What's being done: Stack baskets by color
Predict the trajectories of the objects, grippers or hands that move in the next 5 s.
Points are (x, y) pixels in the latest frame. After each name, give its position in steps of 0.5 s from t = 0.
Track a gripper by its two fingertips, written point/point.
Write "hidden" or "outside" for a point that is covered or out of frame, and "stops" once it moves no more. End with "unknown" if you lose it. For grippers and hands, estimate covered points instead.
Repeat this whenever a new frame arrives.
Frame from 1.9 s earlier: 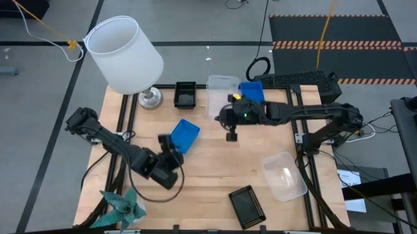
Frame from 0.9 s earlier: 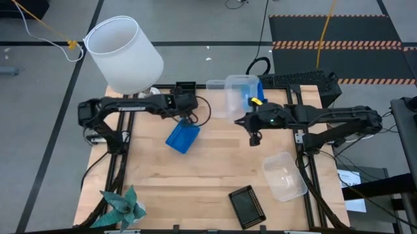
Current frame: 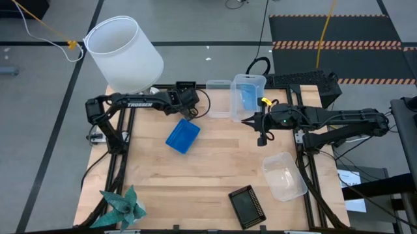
clear plastic basket: (247, 98) (247, 98) (247, 98) (247, 98) (239, 95) (224, 85) (219, 87) (219, 90) stops
robot's left gripper: (185, 101)/(186, 102) (189, 101)/(189, 101) (188, 101)/(189, 101) (189, 103)/(190, 103) (193, 100)/(193, 100) (185, 107)/(185, 108) stops
robot's right gripper: (242, 122)/(242, 122) (241, 121)/(241, 121) (241, 121)/(241, 121) (240, 121)/(240, 121) (232, 116)/(232, 116) (213, 104)/(213, 104) (210, 101)/(210, 101) (209, 105)/(209, 105) stops

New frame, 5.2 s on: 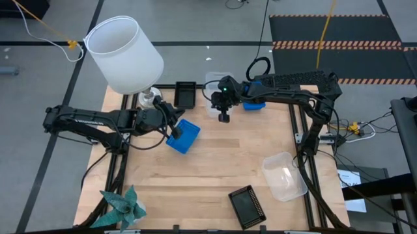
robot's left gripper: (185, 110)/(185, 111) (185, 110)/(185, 111) (185, 110)/(185, 111) (185, 111)/(185, 112) (185, 111)/(185, 112) (185, 111)/(185, 112) (186, 115)/(186, 116) (181, 118)/(181, 119) (181, 117)/(182, 118) (183, 116)/(184, 117) (196, 131)/(196, 133)
robot's right gripper: (211, 107)/(211, 106) (212, 110)/(212, 109) (212, 111)/(212, 107) (223, 120)/(223, 115) (231, 117)/(231, 117) (230, 112)/(230, 112) (230, 114)/(230, 114) (227, 108)/(227, 108) (232, 113)/(233, 109) (248, 127)/(249, 123) (248, 136)/(249, 132)

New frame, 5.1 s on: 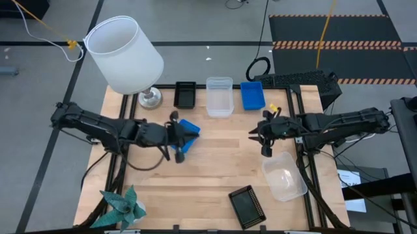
clear plastic basket: (284, 176) (284, 176) (284, 176) (284, 176) (284, 176) (284, 176) (284, 176) (286, 176) (277, 173) (258, 168) (240, 162)
robot's left gripper: (200, 135)/(200, 136) (222, 166)/(222, 167) (229, 179)/(228, 182) (226, 174)/(225, 180) (227, 171)/(226, 178) (227, 170)/(226, 177) (228, 170)/(227, 177) (228, 170)/(227, 176) (228, 169)/(227, 176) (226, 167)/(225, 174) (221, 170)/(219, 176)
robot's right gripper: (248, 138)/(249, 134) (250, 144)/(250, 140) (252, 149)/(252, 145) (255, 150)/(255, 146) (262, 160)/(262, 156) (276, 189)/(275, 183) (286, 203)/(286, 197) (285, 200)/(284, 198) (271, 190)/(271, 190) (259, 175)/(259, 175) (256, 180)/(256, 180)

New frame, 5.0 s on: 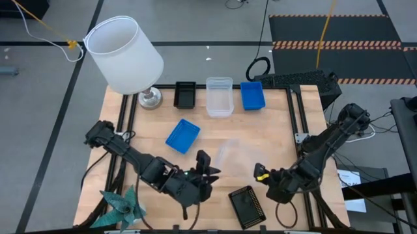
clear plastic basket: (240, 162) (233, 176) (233, 187) (233, 189) (231, 187) (229, 186) (227, 185) (218, 180) (210, 176) (207, 176) (208, 168)
robot's left gripper: (221, 170)/(219, 176) (215, 180)/(210, 185) (217, 184)/(209, 191) (216, 185)/(212, 189) (208, 187)/(208, 187) (205, 187)/(205, 187) (206, 179)/(206, 179) (207, 174)/(207, 174) (209, 173)/(209, 173) (188, 180)/(186, 184) (185, 172)/(182, 175)
robot's right gripper: (256, 180)/(256, 180) (255, 186)/(255, 186) (255, 194)/(255, 194) (255, 194)/(255, 194) (254, 192)/(253, 192) (249, 188)/(246, 186) (246, 180)/(243, 173) (247, 178)/(242, 169) (245, 172)/(244, 172) stops

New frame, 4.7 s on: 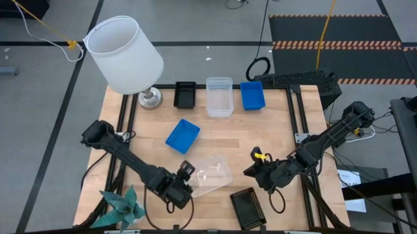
clear plastic basket: (207, 177) (208, 162) (214, 147) (220, 131) (225, 115) (226, 120) (226, 123) (225, 118) (225, 107) (224, 94) (223, 80)
robot's left gripper: (189, 177)/(184, 183) (190, 174)/(190, 174) (213, 151)/(213, 152) (216, 133)/(216, 133) (217, 139)/(217, 139) (217, 145)/(217, 145) (218, 147)/(218, 147) (217, 149)/(217, 157) (202, 166)/(202, 175) (195, 150)/(195, 156) (196, 134)/(196, 139)
robot's right gripper: (244, 173)/(244, 172) (242, 175)/(241, 173) (233, 163)/(234, 161) (229, 153)/(229, 151) (225, 147)/(226, 139) (228, 144)/(229, 139) (230, 143)/(230, 142) (231, 141)/(231, 141) (236, 131)/(236, 131) (230, 117)/(230, 117) (228, 99)/(228, 99)

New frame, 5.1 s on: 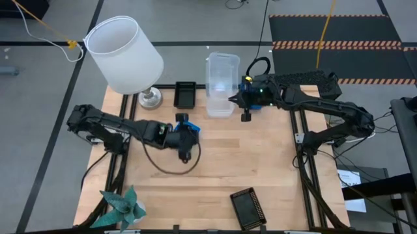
clear plastic basket: (223, 77) (220, 81) (220, 86) stops

